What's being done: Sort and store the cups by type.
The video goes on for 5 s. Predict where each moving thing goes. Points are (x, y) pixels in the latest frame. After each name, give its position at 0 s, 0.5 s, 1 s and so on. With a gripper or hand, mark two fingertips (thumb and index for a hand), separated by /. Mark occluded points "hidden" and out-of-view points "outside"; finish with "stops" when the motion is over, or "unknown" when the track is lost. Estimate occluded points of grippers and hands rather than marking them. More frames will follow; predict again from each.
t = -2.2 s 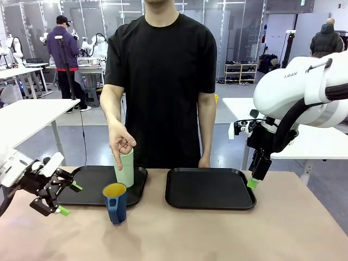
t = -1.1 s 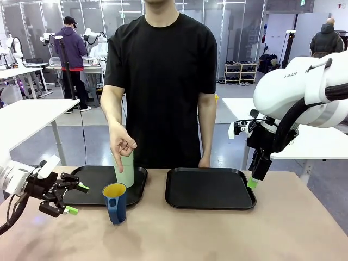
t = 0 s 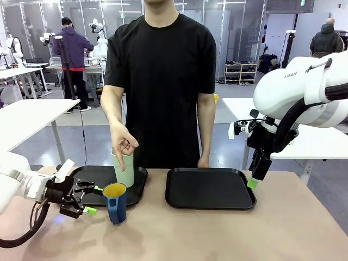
blue mug with yellow interior: (115, 203) (115, 203) (115, 203) (115, 203) (117, 202) (117, 201) (117, 201) (130, 196) (148, 189) (152, 189) (166, 187)
hand on the left: (136, 145)/(123, 170) (137, 145)/(124, 170) (138, 145)/(125, 169) (139, 145)/(125, 170) (139, 145)/(125, 170) (140, 138)/(123, 153) (126, 154)/(120, 162) (124, 160)/(122, 167) stops
robot's left gripper: (96, 213)/(104, 194) (103, 213)/(110, 195) (109, 210)/(115, 192) (115, 213)/(122, 195) (121, 211)/(127, 196) (126, 205)/(128, 198) (122, 209)/(127, 195) (136, 204)/(140, 190) (157, 194)/(158, 180) (160, 194)/(161, 180) (169, 194)/(170, 180)

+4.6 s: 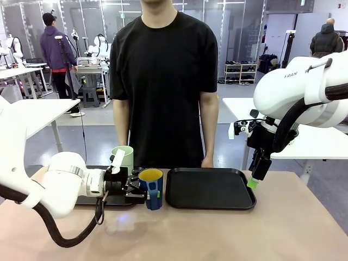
blue mug with yellow interior: (152, 189) (169, 187) (184, 185) (190, 181) (196, 177) (195, 181) (194, 184) stops
robot's left gripper: (160, 194)/(161, 180) (173, 194)/(173, 180) (196, 191)/(194, 177) (205, 184)/(202, 171) (206, 181)/(202, 169) (205, 185)/(201, 173) (204, 188)/(200, 176) (203, 191)/(198, 176) (202, 192)/(197, 176) (201, 192)/(196, 177) (198, 193)/(192, 177)

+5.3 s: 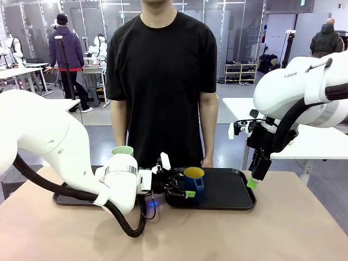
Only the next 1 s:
robot's left gripper: (195, 194)/(189, 178) (190, 193)/(184, 177) (177, 202)/(170, 185)

